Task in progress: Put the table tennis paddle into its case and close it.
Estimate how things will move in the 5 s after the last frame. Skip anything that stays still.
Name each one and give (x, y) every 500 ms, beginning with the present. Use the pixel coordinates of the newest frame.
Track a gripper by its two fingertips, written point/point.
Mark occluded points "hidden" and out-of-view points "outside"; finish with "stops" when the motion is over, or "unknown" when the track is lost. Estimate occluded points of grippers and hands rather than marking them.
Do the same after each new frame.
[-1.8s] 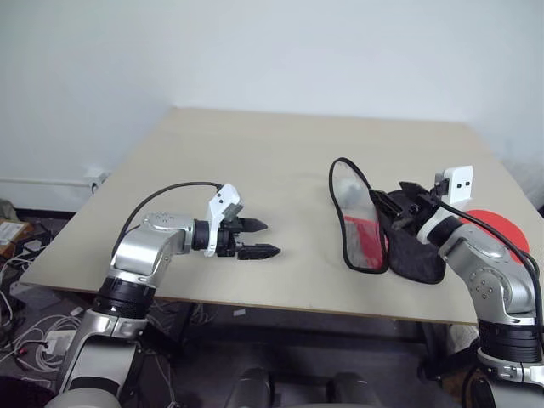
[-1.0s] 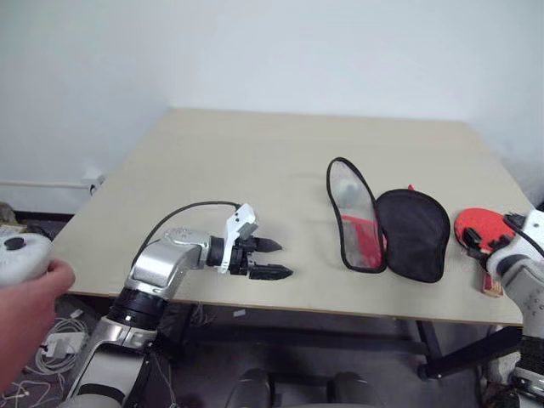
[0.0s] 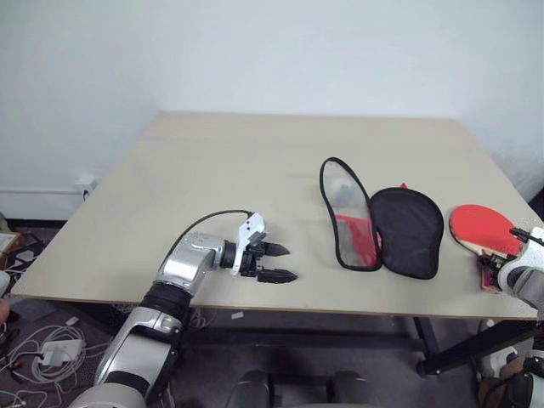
red table tennis paddle: (485, 238) (455, 201) (419, 190) (396, 210) (400, 217) (400, 219) (405, 221) (409, 222) (407, 221) (404, 220) (402, 219)
red and black paddle case: (380, 224) (377, 222) (376, 222) (376, 222) (374, 223) (373, 223) (379, 225) (396, 228) (407, 229) (404, 229) (402, 228)
left gripper: (291, 252)/(298, 277) (293, 252)/(301, 276) (298, 251)/(305, 275) (302, 249)/(309, 275) (304, 249)/(311, 275) (306, 246)/(313, 272) (322, 233)/(333, 258) (358, 220)/(375, 241) (374, 221)/(395, 236) (358, 231)/(373, 252) (342, 240)/(350, 267)
right gripper: (478, 258)/(494, 255) (445, 222)/(461, 221) (411, 211)/(427, 210) (390, 230)/(407, 228) (393, 237)/(411, 235) (387, 239)/(417, 237) (402, 198)/(439, 197) (454, 175)/(490, 173) (490, 187)/(524, 184) (443, 207)/(477, 204) (395, 228)/(429, 225)

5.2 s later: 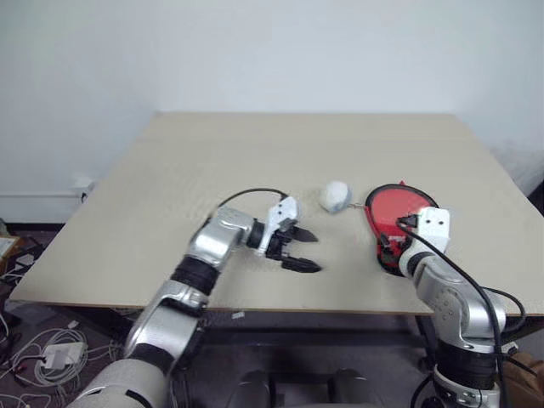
red table tennis paddle: (405, 220) (404, 221) (404, 224) (407, 226) (395, 229) (360, 245) (348, 256) (348, 259) stops
red and black paddle case: (405, 229) (404, 229) (404, 232) (407, 234) (395, 237) (361, 255) (349, 267) (349, 272) stops
blue and white plush zipper charm: (336, 196) (335, 197) (336, 199) (340, 200) (334, 200) (313, 207) (294, 224) stops
left gripper: (319, 240)/(322, 269) (310, 230)/(314, 260) (309, 226)/(313, 256) (313, 219)/(318, 251) (306, 215)/(312, 246) (309, 216)/(314, 248) (311, 214)/(315, 246) (309, 211)/(314, 242) (283, 182)/(298, 207) (299, 218)/(310, 235) (297, 220)/(307, 232)
right gripper: (381, 235)/(415, 233) (365, 244)/(401, 241) (364, 249)/(396, 247) (370, 252)/(385, 250) (375, 250)/(384, 248) (347, 278)/(355, 276) (337, 292)/(344, 290) (347, 266)/(372, 260) (318, 225)/(347, 219) (318, 237)/(343, 226) (326, 240)/(350, 227)

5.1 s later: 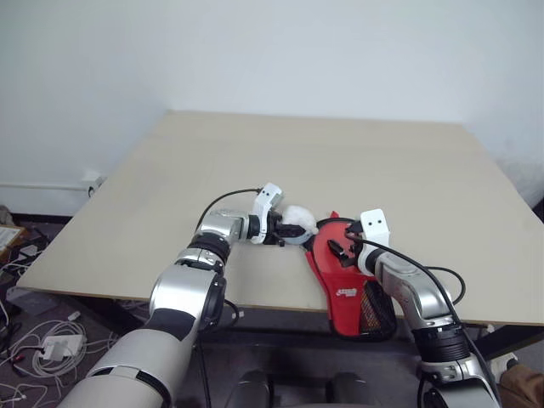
blue and white plush zipper charm: (298, 224) (311, 193) (337, 197) (342, 199) (339, 200) (333, 198) (329, 198) (328, 198) (337, 195) (372, 201) (421, 237)
left gripper: (297, 220)/(306, 231) (313, 189)/(322, 198) (336, 192)/(344, 203) (339, 195)/(349, 207) (337, 204)/(350, 220) (337, 221)/(349, 241) (346, 235)/(359, 260) (345, 238)/(359, 264) (341, 235)/(357, 261) (344, 236)/(360, 260) (352, 238)/(369, 262)
right gripper: (328, 241)/(351, 227) (327, 243)/(350, 229) (329, 246)/(352, 232) (338, 255)/(364, 242) (364, 244)/(396, 233) (382, 200)/(416, 193) (334, 186)/(364, 178) (317, 198)/(337, 187) (330, 198)/(343, 189) (365, 200)/(379, 193) (420, 242)/(431, 234)

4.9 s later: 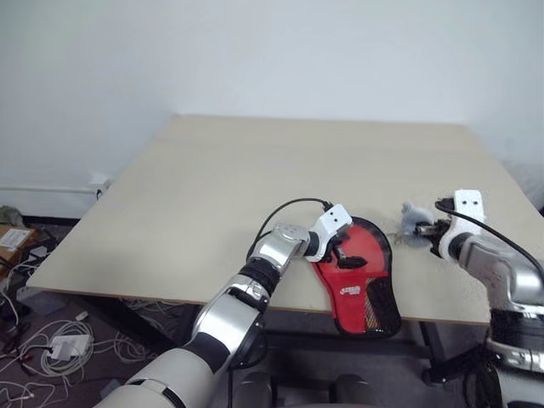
red table tennis paddle: (355, 259) (364, 263) (366, 263) (370, 264) (366, 264) (363, 263) (364, 263) (363, 263) (361, 262) (354, 255) (411, 209)
red and black paddle case: (357, 274) (366, 278) (368, 279) (372, 280) (368, 279) (365, 278) (366, 279) (365, 278) (363, 276) (358, 268) (411, 218)
blue and white plush zipper charm: (417, 226) (437, 283) (456, 333) (449, 360) (416, 363) (385, 361) (335, 350) (360, 360) (366, 342) (362, 349) (397, 319)
left gripper: (350, 237)/(367, 262) (358, 241)/(375, 265) (358, 241)/(375, 266) (358, 241)/(375, 265) (355, 239)/(372, 264) (354, 238)/(371, 263) (354, 239)/(371, 263) (354, 241)/(371, 264) (334, 225)/(348, 244) (320, 229)/(335, 247) (322, 242)/(335, 258)
right gripper: (416, 229)/(428, 222) (436, 290)/(444, 281) (456, 333)/(473, 327) (448, 367)/(466, 357) (412, 373)/(431, 357) (378, 376)/(397, 353) (382, 317)/(412, 292) (388, 263)/(420, 258) (378, 257)/(398, 258) (381, 241)/(388, 247) (435, 188)/(443, 192)

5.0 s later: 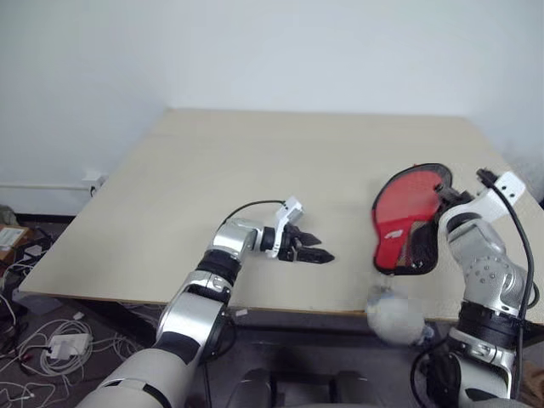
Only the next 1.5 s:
red table tennis paddle: (411, 209) (420, 216) (405, 214) (405, 204)
red and black paddle case: (411, 218) (416, 224) (401, 220) (400, 211)
blue and white plush zipper charm: (397, 319) (376, 283) (375, 276) (376, 273)
left gripper: (322, 242)/(335, 258) (325, 243)/(338, 258) (313, 228)/(327, 243) (298, 210)/(314, 226)
right gripper: (435, 188)/(443, 192) (440, 203)/(448, 208) (407, 216)/(427, 217) (388, 205)/(422, 203)

